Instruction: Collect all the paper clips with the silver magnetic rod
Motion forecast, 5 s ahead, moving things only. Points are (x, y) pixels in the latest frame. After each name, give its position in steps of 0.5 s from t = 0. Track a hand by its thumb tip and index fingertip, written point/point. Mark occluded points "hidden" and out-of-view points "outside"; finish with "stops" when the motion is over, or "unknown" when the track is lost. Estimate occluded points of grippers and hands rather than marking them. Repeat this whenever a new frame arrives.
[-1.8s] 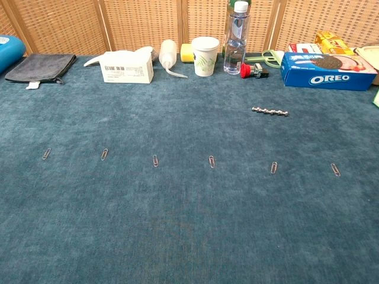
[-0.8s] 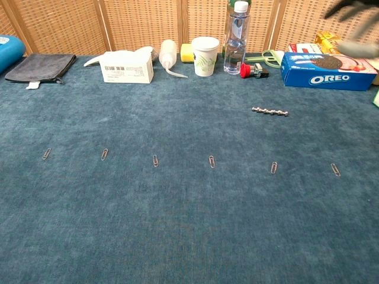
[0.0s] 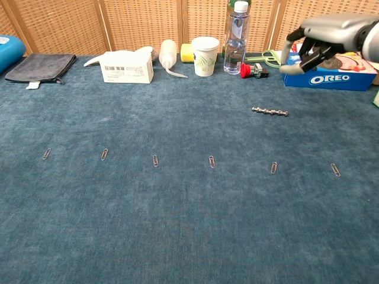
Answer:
silver magnetic rod: (270, 111) (270, 111) (270, 111) (270, 111) (270, 111) (269, 109) (270, 110) (272, 110) (272, 109) (273, 106) (278, 95)
right robot hand: (281, 69)/(283, 63) (281, 95)/(287, 87) (280, 108)/(288, 99) (279, 112)/(287, 104) (277, 114)/(286, 107) (278, 110)/(285, 106) (279, 112)/(284, 107) (282, 111)/(284, 108) (283, 111)/(284, 108) (285, 107)/(286, 103) (293, 93)/(292, 90)

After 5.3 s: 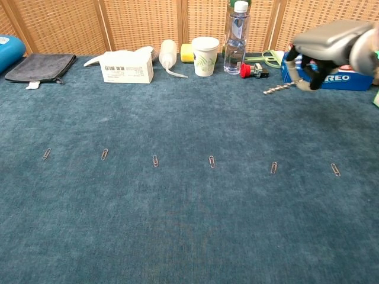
silver magnetic rod: (282, 87) (327, 112) (357, 121) (362, 139) (350, 149) (347, 151) (326, 148) (283, 148) (284, 152) (284, 153) (258, 140)
metal paper clip: (336, 170) (336, 170) (336, 170) (336, 170) (336, 170) (334, 168) (312, 166) (269, 167) (271, 171) (271, 171) (245, 159)
metal paper clip: (274, 167) (274, 167) (274, 167) (274, 167) (274, 167) (274, 167) (274, 167) (274, 167) (274, 167) (273, 166) (246, 161)
right robot hand: (298, 85)/(297, 80) (340, 103)/(336, 98) (370, 110)/(367, 105) (375, 130)/(371, 126) (363, 139)/(359, 135) (360, 141)/(356, 137) (338, 137)/(334, 134) (295, 136)/(291, 133) (295, 140)/(291, 137) (295, 142)/(291, 139) (269, 128)/(266, 125)

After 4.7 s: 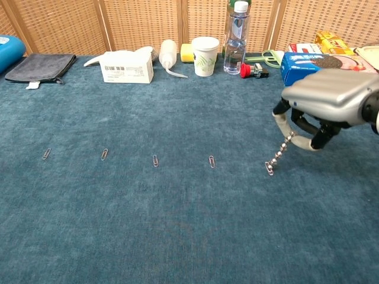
silver magnetic rod: (282, 150) (242, 134) (220, 138) (219, 145) (210, 143) (191, 140) (170, 143) (157, 147) (155, 145) (160, 146) (166, 152)
metal paper clip: (269, 169) (228, 153) (209, 158) (209, 163) (198, 162) (178, 161) (157, 162) (144, 165) (144, 163) (147, 163) (151, 166)
metal paper clip: (271, 166) (229, 157) (209, 163) (210, 169) (196, 167) (175, 166) (155, 169) (143, 172) (141, 168) (142, 167) (144, 169)
metal paper clip: (212, 162) (212, 162) (212, 162) (212, 162) (199, 162) (178, 163) (156, 167) (144, 169) (139, 161) (142, 160) (145, 164)
right robot hand: (293, 139)/(289, 136) (253, 121)/(250, 118) (230, 126)/(228, 123) (228, 133)/(226, 130) (220, 131)/(217, 128) (202, 129)/(199, 126) (181, 131)/(178, 128) (167, 136)/(165, 133) (165, 135)/(163, 131) (170, 136)/(168, 133) (170, 135)/(164, 131)

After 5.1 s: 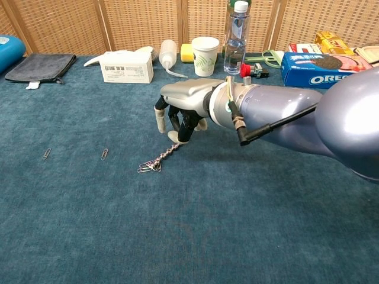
right robot hand: (169, 134)/(162, 131) (185, 97)/(171, 85) (256, 74)/(237, 56) (328, 93)/(305, 71) outside outside outside outside outside outside outside
left robot hand: outside outside outside outside outside (78, 87)/(112, 48) (120, 99)/(159, 74) (145, 119)/(171, 109) (156, 134)/(187, 124) (159, 137)/(188, 131) (161, 144)/(189, 140)

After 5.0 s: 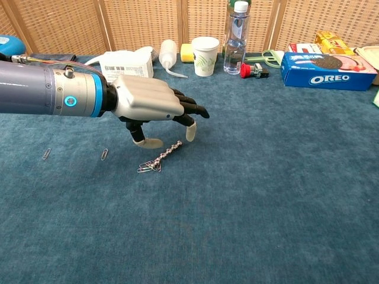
silver magnetic rod: (167, 154) (167, 154) (167, 154) (166, 154) (163, 154) (160, 155) (160, 155) (153, 154) (144, 154) (140, 155) (140, 155)
metal paper clip: (159, 166) (159, 166) (159, 166) (159, 166) (156, 166) (152, 167) (152, 167) (151, 167) (149, 164) stops
left robot hand: (161, 144)/(189, 140) (156, 148)/(183, 144) (148, 148)/(176, 144) (150, 145)/(178, 141) (146, 148)/(172, 145) (127, 144)/(153, 141) (143, 150)/(169, 146) (139, 150)/(164, 147) (119, 145)/(144, 142) (108, 132)/(137, 125) (110, 121)/(133, 105)

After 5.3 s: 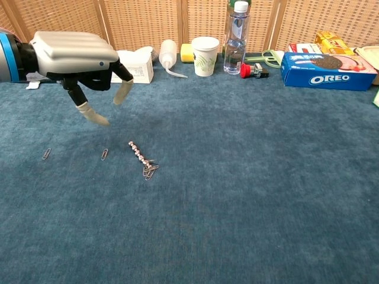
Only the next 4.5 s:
left robot hand: (108, 124)/(117, 103) (103, 131)/(113, 118) (110, 134)/(113, 127) (112, 136)/(118, 127) (111, 134)/(121, 127) (115, 140)/(122, 134) (120, 145)/(127, 139) (128, 148)/(136, 140) (131, 148)/(139, 142) (130, 148)/(139, 144)

